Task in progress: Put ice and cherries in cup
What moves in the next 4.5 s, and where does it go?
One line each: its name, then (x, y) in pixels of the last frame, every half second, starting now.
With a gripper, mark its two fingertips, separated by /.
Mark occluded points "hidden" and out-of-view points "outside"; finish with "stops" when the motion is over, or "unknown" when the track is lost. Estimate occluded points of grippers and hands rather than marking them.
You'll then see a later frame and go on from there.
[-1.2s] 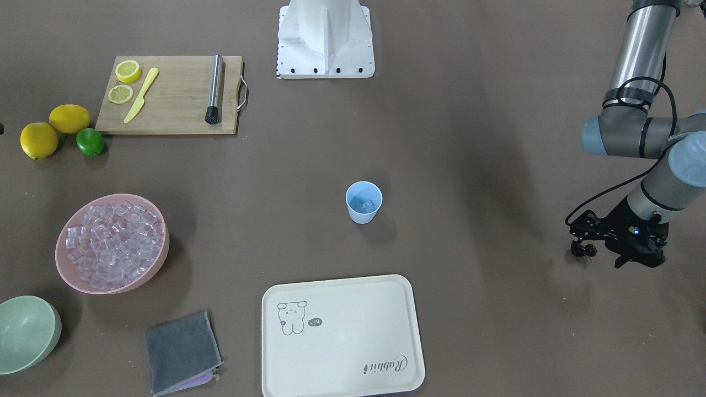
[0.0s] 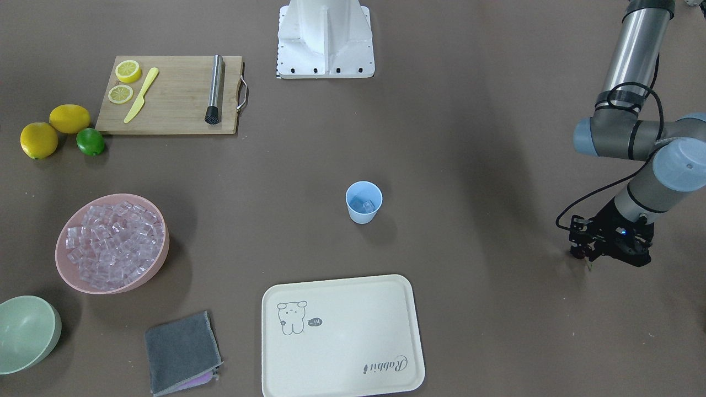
dark red cherries: (584, 250) (576, 252) (542, 247) (458, 226) (374, 205) (359, 198) (358, 193) (363, 197) stops
robot's left gripper: (591, 256)/(575, 249) (587, 260)/(572, 253) (500, 246)/(484, 240) (387, 218)/(372, 213) (369, 205)/(355, 200) (371, 199)/(357, 194) (366, 193)/(352, 189) (381, 199)/(349, 189) (484, 233)/(440, 224) (702, 230)/(653, 216)

